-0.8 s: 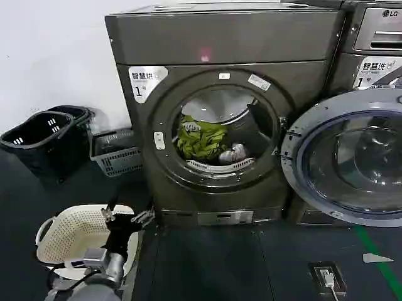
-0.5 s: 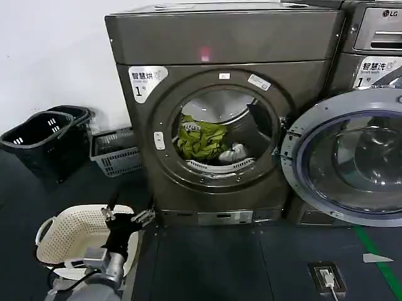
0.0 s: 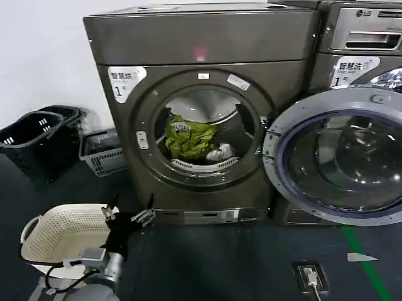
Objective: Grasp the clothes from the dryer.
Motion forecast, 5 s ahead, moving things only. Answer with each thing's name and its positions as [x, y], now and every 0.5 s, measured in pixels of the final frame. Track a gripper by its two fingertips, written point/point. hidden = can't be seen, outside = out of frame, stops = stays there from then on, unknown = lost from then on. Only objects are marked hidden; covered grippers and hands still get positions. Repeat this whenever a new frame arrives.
white garment: [220, 153] [210, 153] [202, 153] [195, 153] [191, 155] [189, 158] [187, 162] [185, 171] [184, 178] [183, 183] [183, 183]
robot's left gripper: [122, 191]/[149, 192] [123, 190]/[150, 191] [124, 189]/[150, 190] [124, 189]/[150, 190] [124, 188]/[150, 189] [127, 188]/[153, 189] [127, 187]/[153, 189] [127, 187]/[154, 189] [128, 186]/[154, 188] [135, 174]/[159, 176] [145, 153]/[166, 155]

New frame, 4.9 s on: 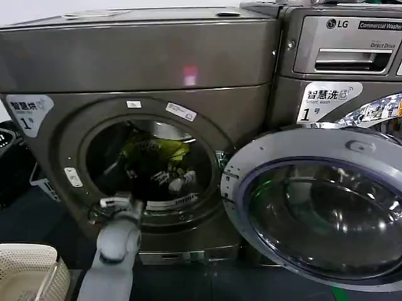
white garment: [183, 183] [183, 183] [183, 183] [183, 183] [183, 183] [183, 183] [183, 183] [187, 178] [186, 172] [176, 167] [167, 162]
robot's left gripper: [143, 157]/[164, 159] [158, 145]/[176, 147] [182, 138]/[195, 149] [190, 160]/[193, 177] [188, 177]/[186, 194] [188, 190]/[188, 190] [188, 190]/[188, 190] [192, 177]/[192, 177] [181, 152]/[181, 152] [156, 144]/[156, 144] [150, 141]/[150, 141]

